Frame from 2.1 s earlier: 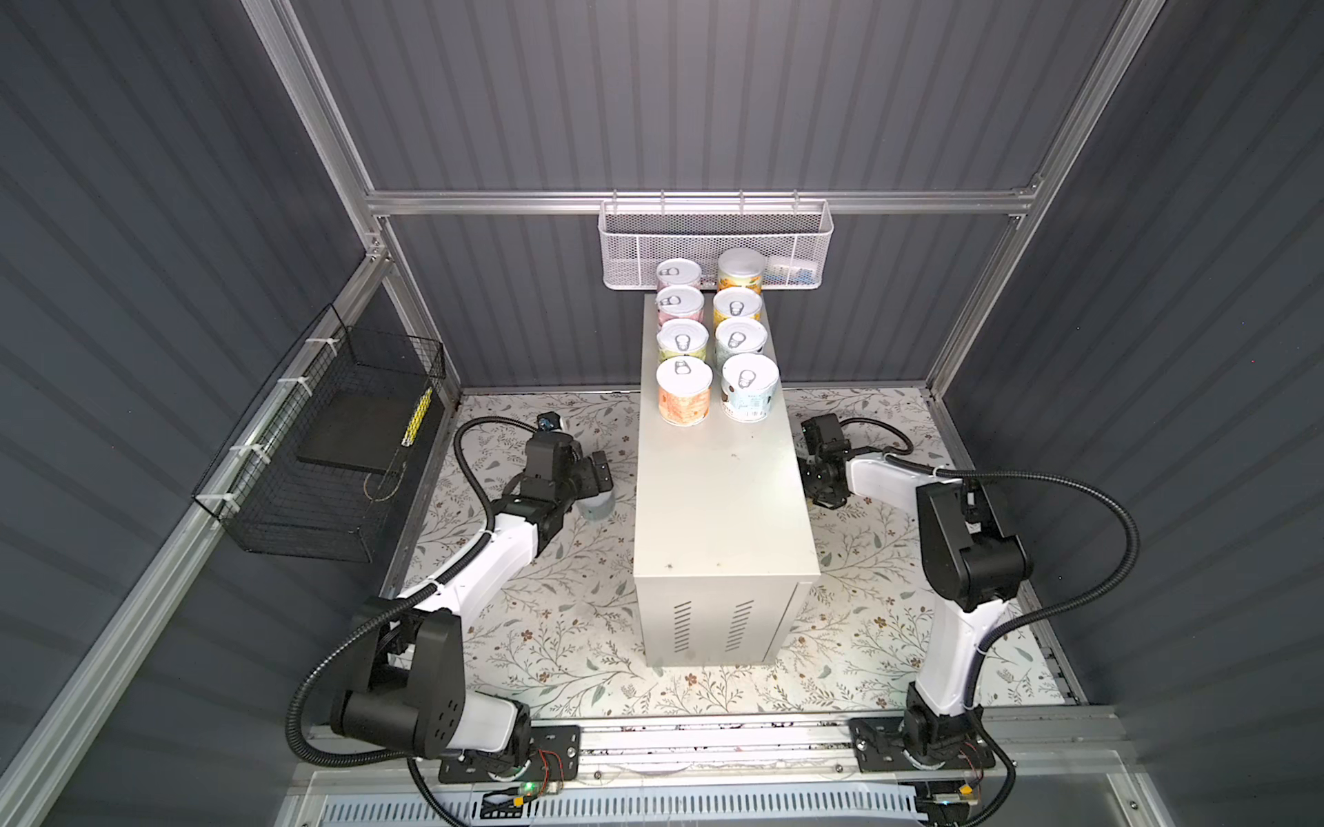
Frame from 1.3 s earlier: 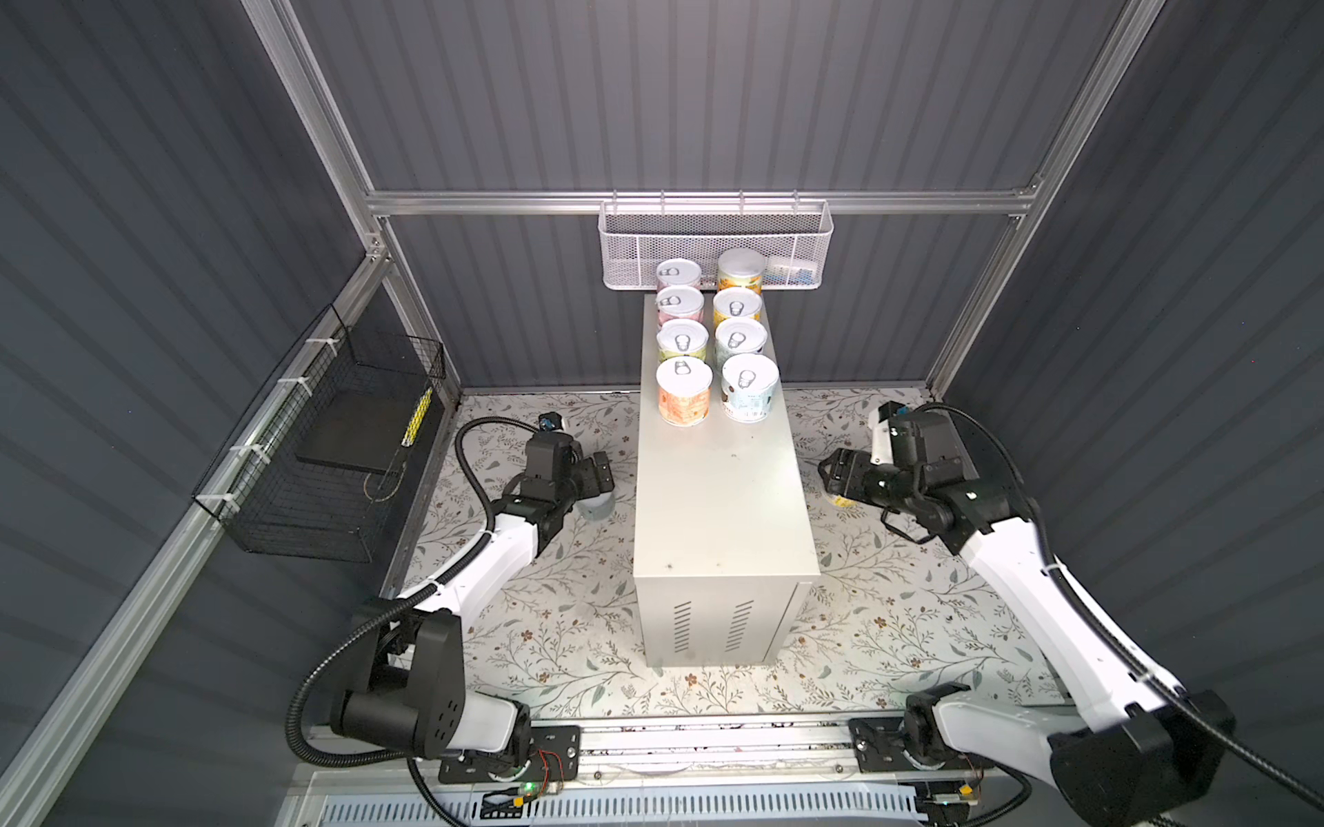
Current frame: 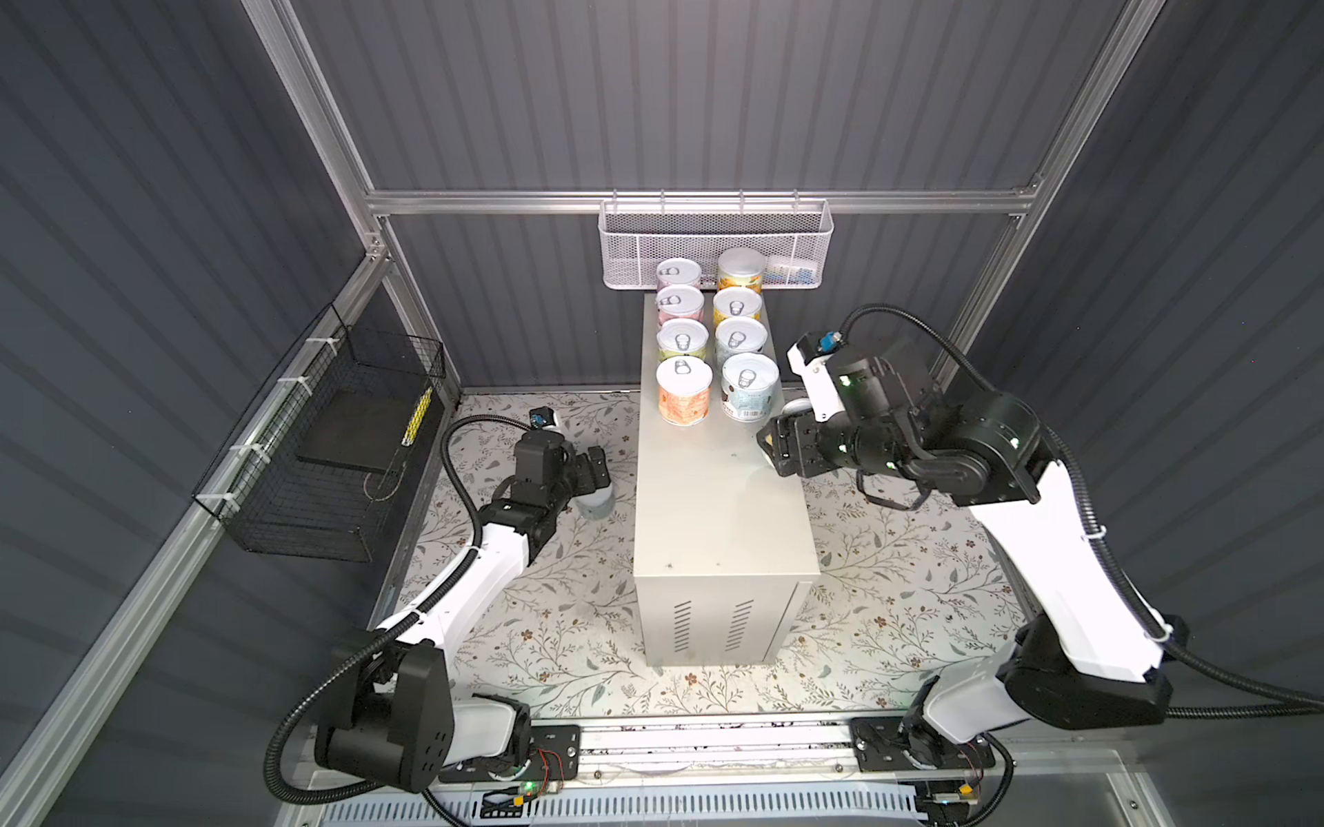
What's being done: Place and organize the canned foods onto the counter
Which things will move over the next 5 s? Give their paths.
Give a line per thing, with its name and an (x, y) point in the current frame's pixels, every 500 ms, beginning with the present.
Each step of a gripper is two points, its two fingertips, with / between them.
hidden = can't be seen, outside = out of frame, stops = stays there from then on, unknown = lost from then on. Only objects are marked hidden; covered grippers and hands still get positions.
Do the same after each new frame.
yellow can: (794, 434) (765, 445) (759, 445) (756, 445) (755, 445) (755, 441) (755, 437) stops
robot's left gripper: (555, 463)/(603, 453) (554, 466)/(602, 456) (553, 466)/(601, 456) (554, 466)/(602, 456) (553, 466)/(601, 456) (554, 467)/(602, 458) (555, 469)/(602, 459) (555, 469)/(602, 459) (554, 469)/(602, 460) (556, 484)/(604, 474) (569, 499)/(615, 491)
robot's right gripper: (760, 439)/(809, 425) (739, 450)/(787, 433) (729, 449)/(776, 430) (721, 447)/(771, 425) (725, 429)/(776, 407) (771, 452)/(804, 435) (753, 463)/(786, 448) (753, 453)/(788, 438) (755, 451)/(793, 435) (797, 470)/(849, 446) (783, 469)/(839, 445)

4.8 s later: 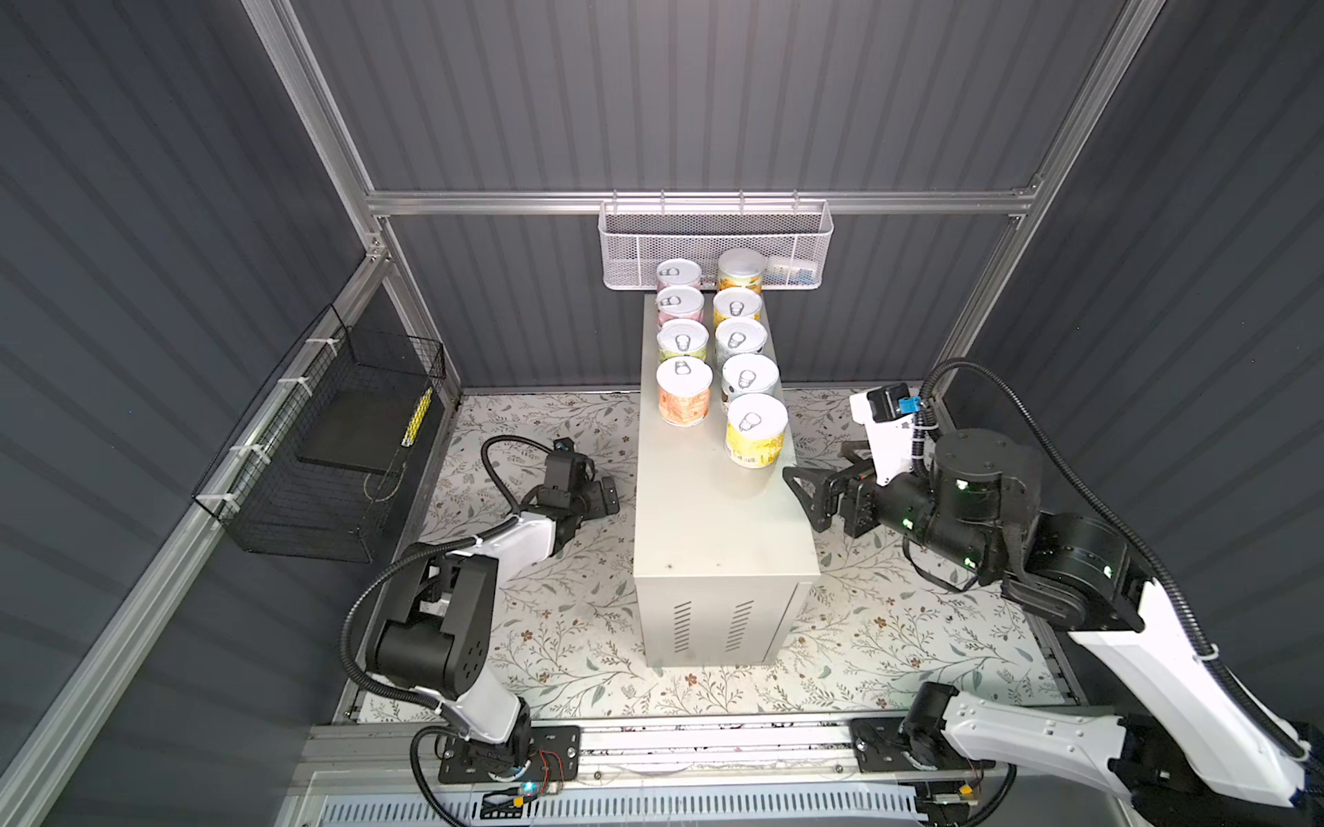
light blue can: hidden hidden hidden hidden hidden (544, 430) (590, 423) (636, 429) (679, 438) stops
robot's left gripper: (565, 497)/(611, 489) (573, 502)/(618, 495) (582, 498)/(618, 494) (576, 505)/(613, 501) (552, 496)/(594, 491) (525, 445)/(575, 441) (572, 414)/(622, 423) (643, 425)/(690, 448) (660, 433)/(704, 458) (664, 432)/(708, 458) (657, 421)/(713, 456)
robot's right gripper: (784, 471)/(840, 447) (770, 468)/(827, 444) (773, 459)/(831, 438) (789, 460)/(846, 444) (840, 449)/(903, 450) (844, 447)/(907, 451) (840, 445)/(901, 450) (842, 448)/(902, 452) (847, 451)/(907, 455) (844, 453)/(903, 457) (837, 454)/(895, 458)

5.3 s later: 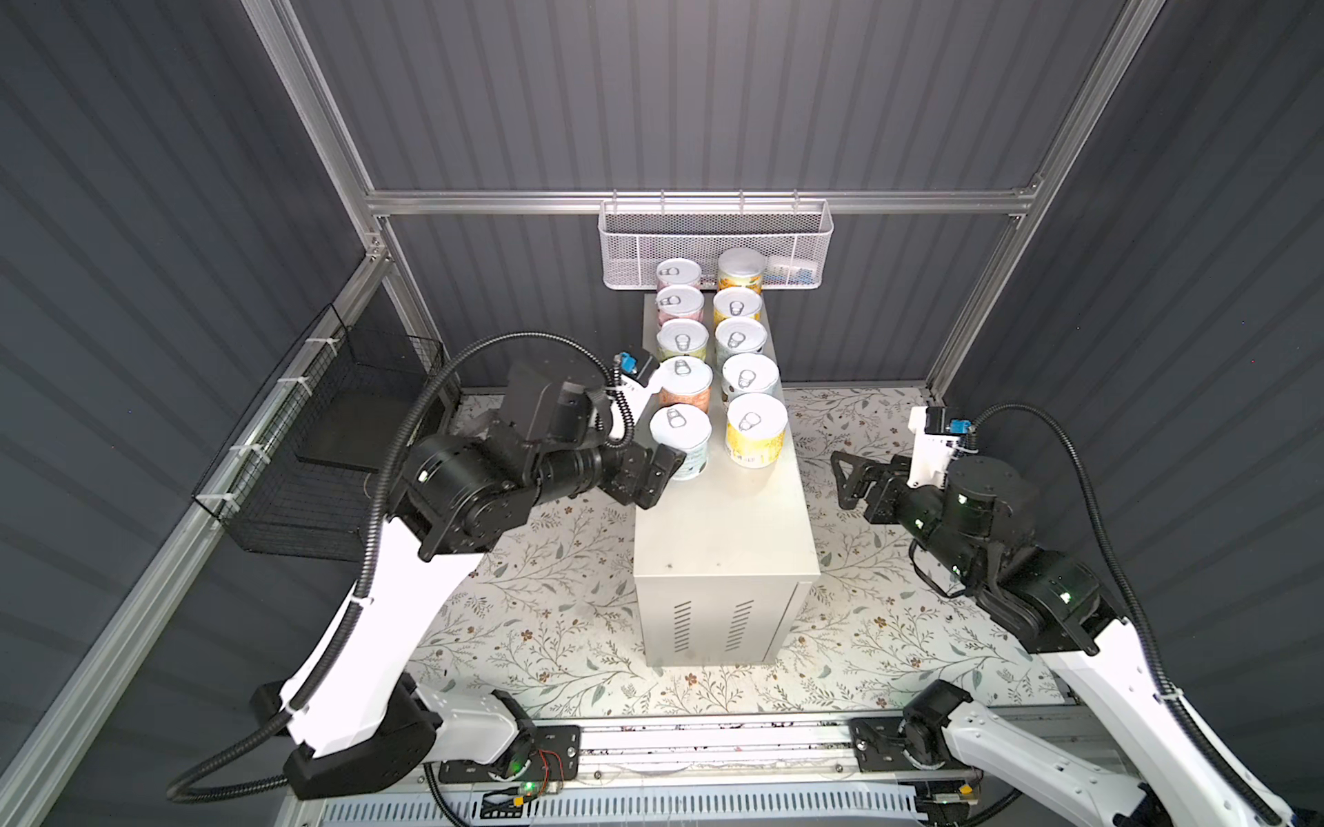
robot's left gripper: (632, 425)/(683, 459) (643, 459)/(679, 483) (658, 452)/(692, 474) (666, 449)/(698, 470) (654, 443)/(696, 469) (629, 439)/(679, 470) (513, 394)/(588, 400) (503, 511)/(555, 499) (483, 531)/(533, 515) (500, 514)/(549, 505) (504, 506)/(553, 498)
robot's right gripper: (834, 455)/(891, 458) (821, 441)/(874, 442) (802, 437)/(853, 435) (788, 439)/(835, 435) (780, 439)/(827, 434) (812, 440)/(863, 435) (850, 428)/(916, 430) (851, 473)/(910, 477) (871, 503)/(927, 509) (880, 483)/(936, 493) (863, 504)/(915, 511)

